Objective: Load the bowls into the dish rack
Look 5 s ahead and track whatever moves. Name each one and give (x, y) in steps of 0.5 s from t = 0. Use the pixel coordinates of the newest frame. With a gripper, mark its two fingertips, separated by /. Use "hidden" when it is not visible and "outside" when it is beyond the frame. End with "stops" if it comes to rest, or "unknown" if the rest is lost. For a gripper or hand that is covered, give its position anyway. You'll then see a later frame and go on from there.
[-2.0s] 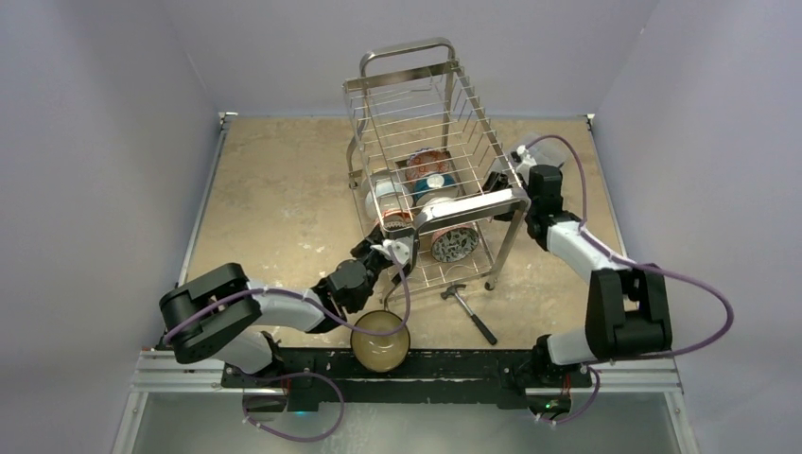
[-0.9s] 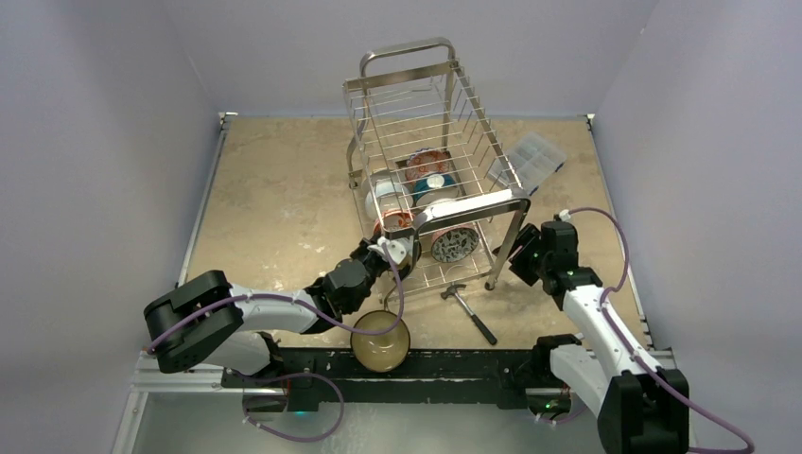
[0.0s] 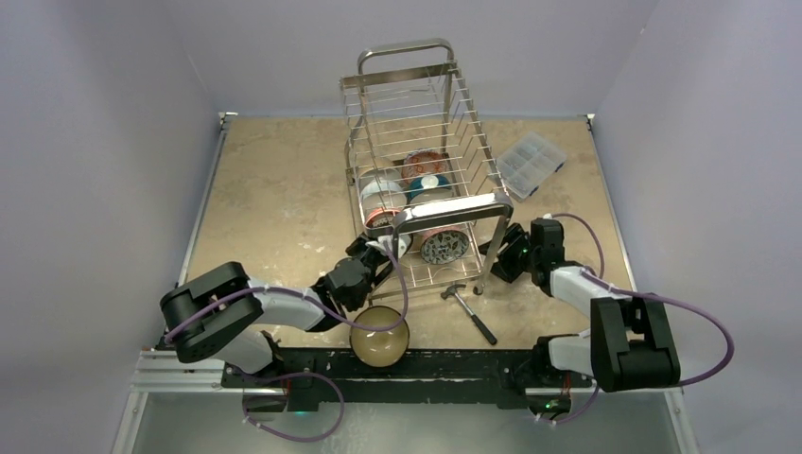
small brown bowl: (392, 248) (393, 250) (394, 255) (397, 260) (401, 264) (398, 261) (392, 254) (390, 249) (390, 248) (390, 248) (388, 255)
large brown bowl: (378, 336) (378, 336) (382, 339) (387, 342) (390, 345) stops
robot's left gripper: (374, 221)/(377, 223) (377, 220)/(379, 221) (380, 224)/(382, 226) (384, 227)/(386, 229) (392, 229)/(398, 235) (388, 230)/(397, 243) (369, 228)/(388, 246) (348, 230)/(382, 245) (353, 246)/(382, 244) (367, 250)/(381, 245) (375, 254)/(377, 253)
robot's right gripper: (474, 249)/(484, 265) (473, 247)/(486, 262) (464, 232)/(479, 241) stops

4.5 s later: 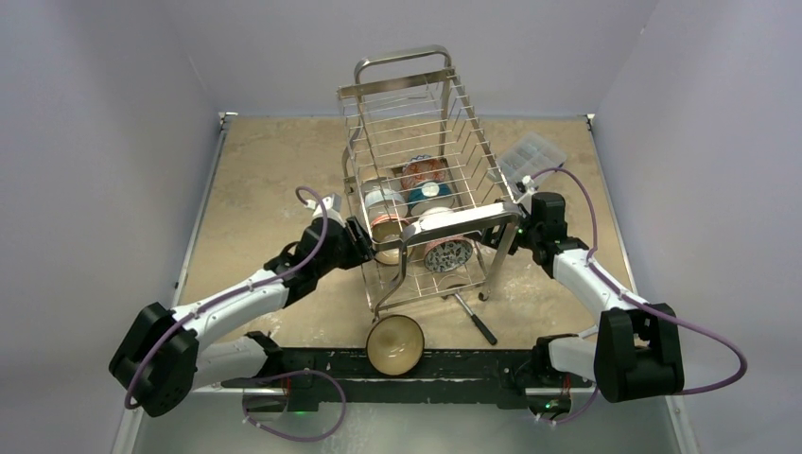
metal dish rack with bowls: (424, 186) (424, 186) (424, 186) (424, 186) (424, 186) (416, 177) (407, 165) (402, 154) stops
small brown bowl: (390, 248) (388, 256) (387, 263) (388, 256) (387, 252) (381, 245) (373, 236) (360, 227) (366, 225) (372, 225) (377, 226)
large brown bowl: (395, 345) (395, 345) (395, 345) (395, 345) (395, 345) (392, 339) (389, 332) stops
robot's left gripper: (367, 250)/(380, 245) (375, 254)/(376, 253) (370, 261)/(372, 261) (373, 247)/(375, 247) (365, 242)/(367, 242) (360, 238)/(363, 239) (349, 229)/(352, 229) (320, 221)/(322, 221) (334, 213)/(337, 213) (350, 213)/(352, 213) (351, 207)/(353, 208)
robot's right gripper: (465, 234)/(480, 241) (466, 235)/(482, 241) (466, 235)/(482, 241) (467, 235)/(483, 241) (467, 246)/(480, 251) (459, 245)/(462, 246) (449, 230)/(452, 233) (445, 219)/(448, 221) stops

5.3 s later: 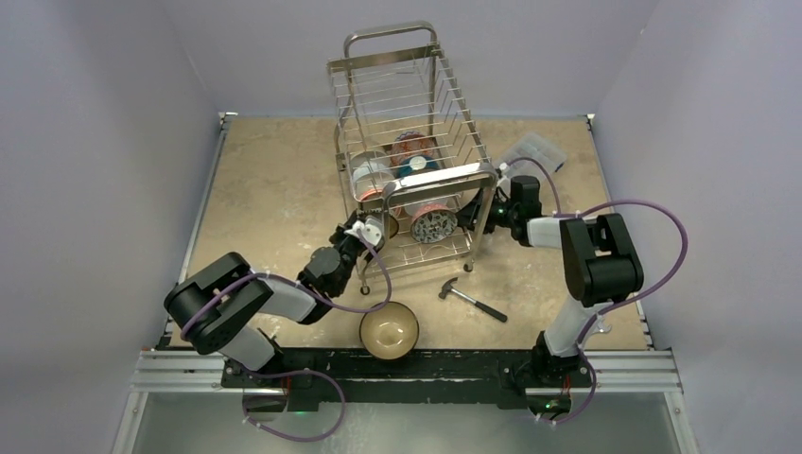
metal dish rack with bowls: (409, 155) (409, 155) (409, 155) (409, 155) (407, 153) (405, 148) (403, 145) (404, 145) (415, 139) (436, 131) (442, 129)
small brown bowl: (380, 227) (372, 223) (361, 222) (356, 221) (357, 222) (357, 224) (350, 227) (341, 231) (341, 231) (346, 230) (375, 237)
robot's left gripper: (359, 210)/(361, 211) (356, 205)/(358, 206) (332, 213)/(335, 213) (325, 218)/(328, 218) (329, 219)/(331, 219) (336, 219)/(338, 219) (320, 229)/(322, 229) (315, 231)/(318, 231) (315, 232)/(318, 232) (316, 232)/(319, 231) (350, 232)/(353, 232)
robot's right gripper: (450, 218)/(453, 221) (456, 196)/(471, 202) (474, 214)/(495, 221) (488, 270)/(488, 270) (463, 270)/(463, 270) (487, 215)/(487, 215) (493, 221)/(493, 221) (465, 229)/(465, 229) (483, 182)/(483, 182) (532, 150)/(532, 150) (500, 202)/(501, 202)

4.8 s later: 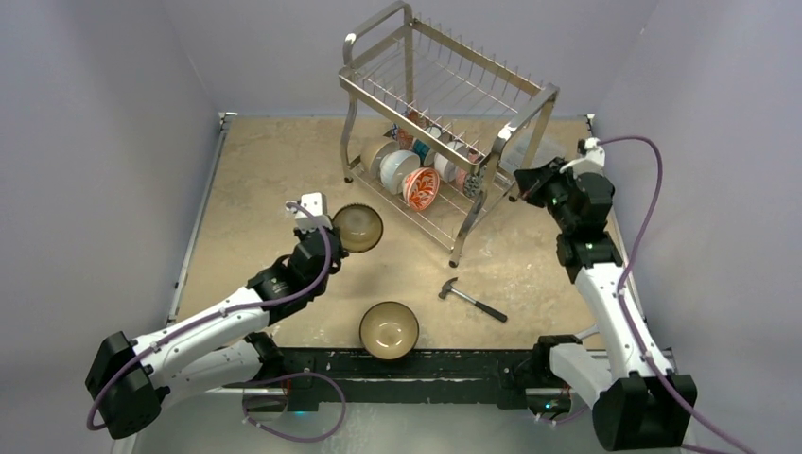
small brown bowl: (357, 228) (412, 255) (445, 266) (453, 269) (449, 273) (449, 275) (449, 275) (442, 273) (435, 271) (430, 245) (431, 212)
robot's left gripper: (334, 227)/(337, 227) (389, 250)/(391, 250) (426, 256)/(428, 256) (413, 243)/(445, 250) (437, 277)/(457, 285) (437, 277)/(455, 284) (437, 275)/(452, 281) (437, 275)/(452, 281) (421, 266)/(437, 268) (412, 243)/(429, 242) (411, 204)/(432, 204)
robot's right gripper: (518, 171)/(518, 171) (456, 247)/(470, 246) (448, 265)/(452, 264) (451, 268)/(454, 267) (444, 270)/(446, 269) (444, 270)/(445, 269) (444, 271)/(446, 270) (441, 270)/(448, 265) (441, 262)/(454, 253) (455, 246)/(477, 240) (462, 247)/(486, 243)

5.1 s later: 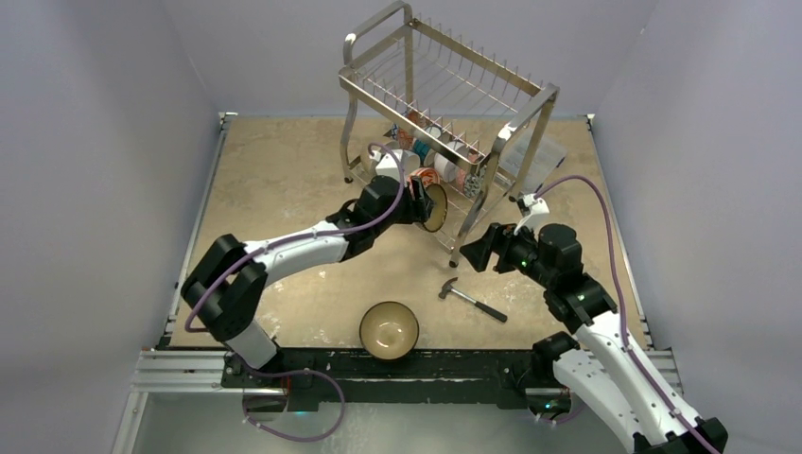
small brown bowl: (432, 207) (443, 194) (450, 196) (452, 208) (432, 214) (437, 251) (445, 251) (451, 250) (452, 249) (448, 247) (432, 233)
robot's left gripper: (413, 202)/(433, 202) (424, 187)/(443, 189) (431, 189)/(433, 190) (430, 192)/(432, 193) (408, 197)/(411, 198) (418, 232)/(420, 233) (405, 218)/(438, 228) (433, 260)/(457, 261) (449, 258)/(468, 257) (449, 257)/(463, 256) (423, 242)/(438, 239)
robot's right gripper: (462, 247)/(487, 243) (464, 248)/(490, 244) (464, 248)/(490, 244) (464, 248)/(490, 244) (451, 244)/(474, 240) (446, 240)/(456, 239) (457, 246)/(457, 246) (461, 242)/(461, 242) (461, 241)/(461, 241) (458, 239)/(464, 237) (457, 231)/(480, 226)

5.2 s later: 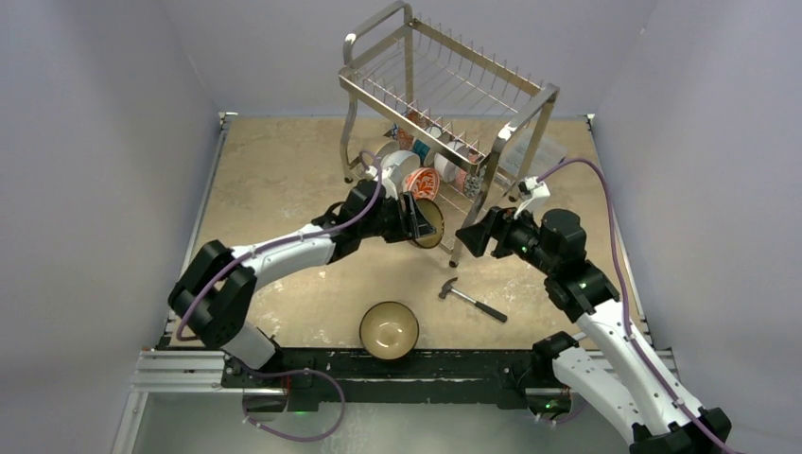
metal dish rack with bowls: (442, 129) (442, 129) (442, 129) (442, 129) (440, 130) (435, 134) (430, 138) (424, 140) stops
small brown bowl: (426, 223) (437, 206) (441, 198) (447, 204) (452, 209) (442, 212) (429, 217) (418, 218) stops
large brown bowl: (388, 330) (388, 330) (388, 330) (388, 330) (388, 330) (388, 330) (388, 330) (388, 330) (388, 330) (392, 321) (381, 256)
robot's left gripper: (418, 233)/(434, 230) (429, 206)/(447, 207) (425, 203)/(444, 208) (423, 200)/(441, 211) (424, 197)/(452, 216) (410, 203)/(444, 217) (388, 222)/(422, 226) (361, 262)/(395, 260) (355, 331)/(382, 328) (377, 327)/(381, 327) (362, 282)/(367, 282)
robot's right gripper: (458, 230)/(482, 225) (461, 232)/(487, 228) (462, 231)/(488, 227) (462, 231)/(488, 227) (463, 231)/(489, 227) (462, 231)/(488, 228) (450, 230)/(472, 228) (440, 229)/(459, 223) (437, 244)/(455, 237) (445, 259)/(465, 256) (456, 239)/(479, 231)

